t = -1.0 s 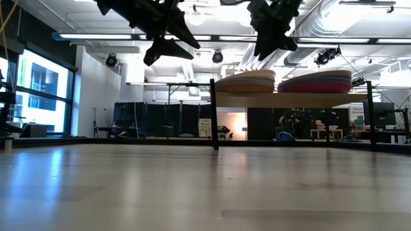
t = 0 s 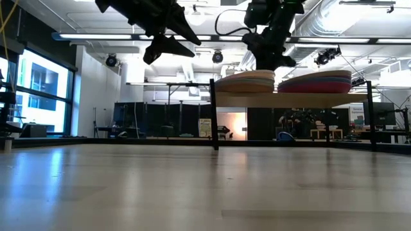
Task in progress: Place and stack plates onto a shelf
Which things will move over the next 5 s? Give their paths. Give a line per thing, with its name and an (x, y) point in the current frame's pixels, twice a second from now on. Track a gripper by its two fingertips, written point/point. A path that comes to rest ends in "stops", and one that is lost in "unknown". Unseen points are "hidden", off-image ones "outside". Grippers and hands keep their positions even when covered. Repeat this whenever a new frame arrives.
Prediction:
robot's left gripper: (195, 55)/(200, 44) (195, 55)/(200, 44) (195, 55)/(200, 44) (195, 54)/(200, 44) (192, 35)/(196, 25) outside outside (116, 27)/(110, 15) (114, 49)/(108, 39) (113, 64)/(109, 56) (115, 65)/(112, 58)
robot's right gripper: (258, 80)/(262, 82) (257, 86)/(260, 88) (265, 92)/(269, 93) (264, 88)/(268, 89) (252, 53)/(254, 55) (273, 17)/(274, 20) (297, 28)/(297, 32) (304, 32)/(301, 38) (309, 39)/(306, 45) (312, 51)/(308, 57) (317, 77)/(313, 82)

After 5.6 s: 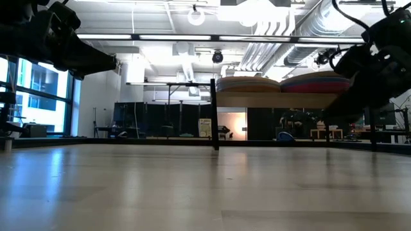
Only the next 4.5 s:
robot's left gripper: (116, 65)/(113, 60) (116, 65)/(113, 60) (117, 62)/(116, 56) (114, 50)/(114, 44) (111, 56)/(111, 50) stops
robot's right gripper: (326, 110)/(323, 113) (330, 115)/(327, 119) (326, 66)/(322, 71) (328, 50)/(324, 56) stops

